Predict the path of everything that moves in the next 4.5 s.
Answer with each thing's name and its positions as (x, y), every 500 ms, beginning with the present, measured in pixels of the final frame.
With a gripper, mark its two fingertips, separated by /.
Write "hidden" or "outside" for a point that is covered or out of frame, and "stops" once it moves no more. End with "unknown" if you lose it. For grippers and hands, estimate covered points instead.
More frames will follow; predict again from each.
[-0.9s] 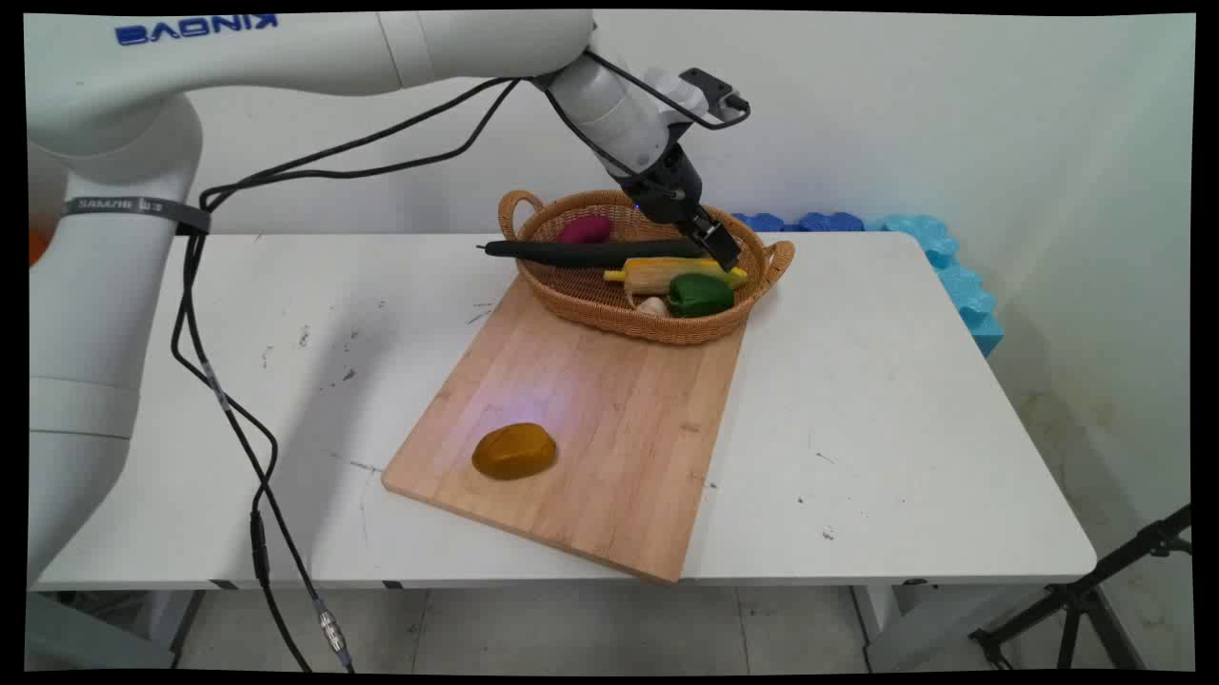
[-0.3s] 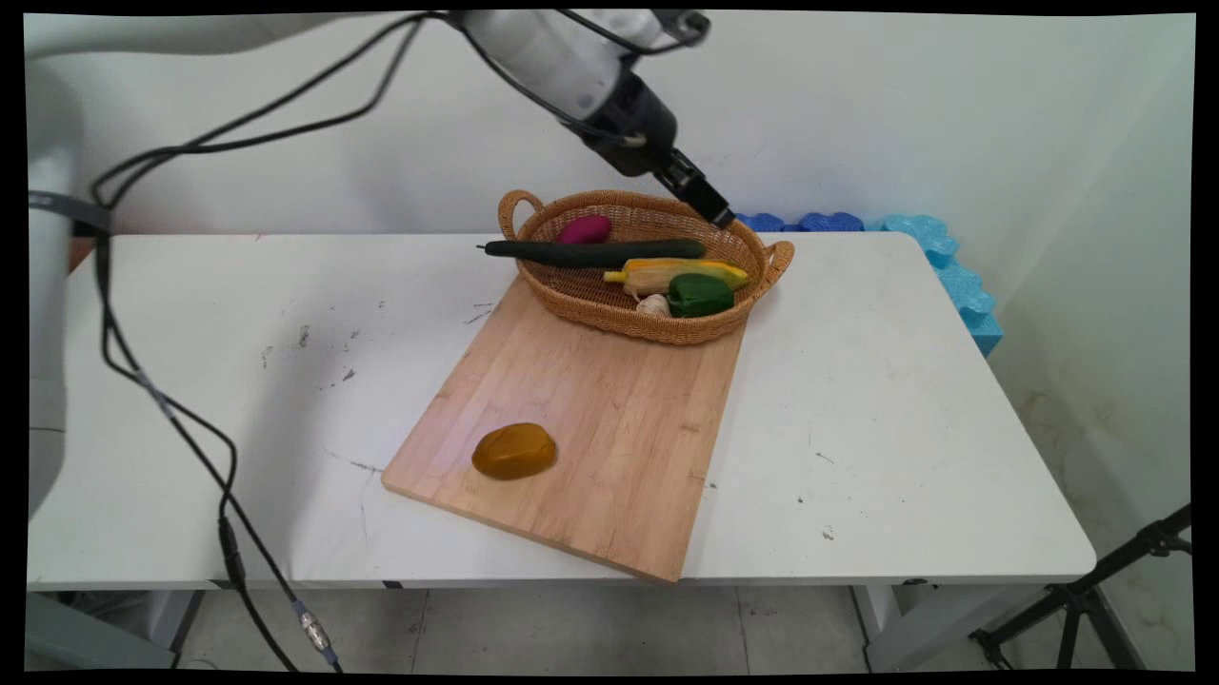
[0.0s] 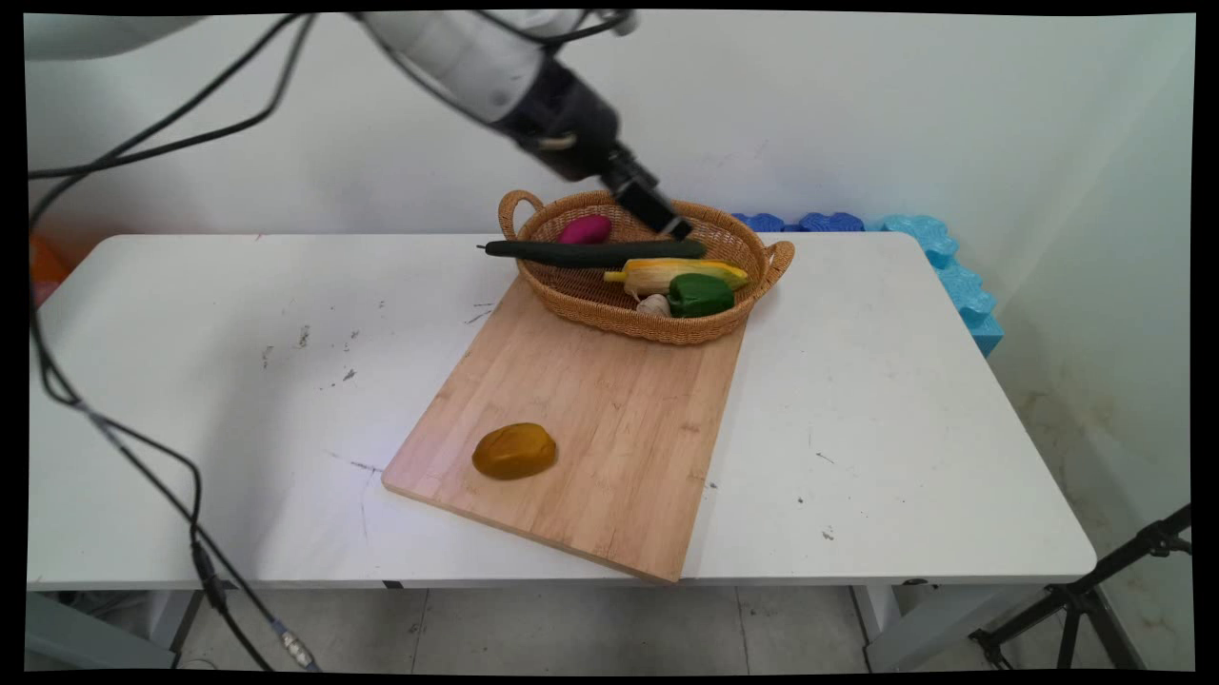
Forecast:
yellow-brown potato: (514, 451) (514, 451) (514, 451) (514, 451) (516, 443) (519, 430) (518, 407) (537, 319) (560, 242) (589, 244)
black robot gripper: (680, 238)/(688, 228) (564, 323)/(549, 264) (505, 407)/(499, 342) (510, 446)/(500, 381) (517, 452)/(507, 396) (524, 442)/(515, 398) (526, 419)/(518, 382) (543, 331)/(531, 295) (570, 249)/(558, 219) (598, 249)/(585, 223)

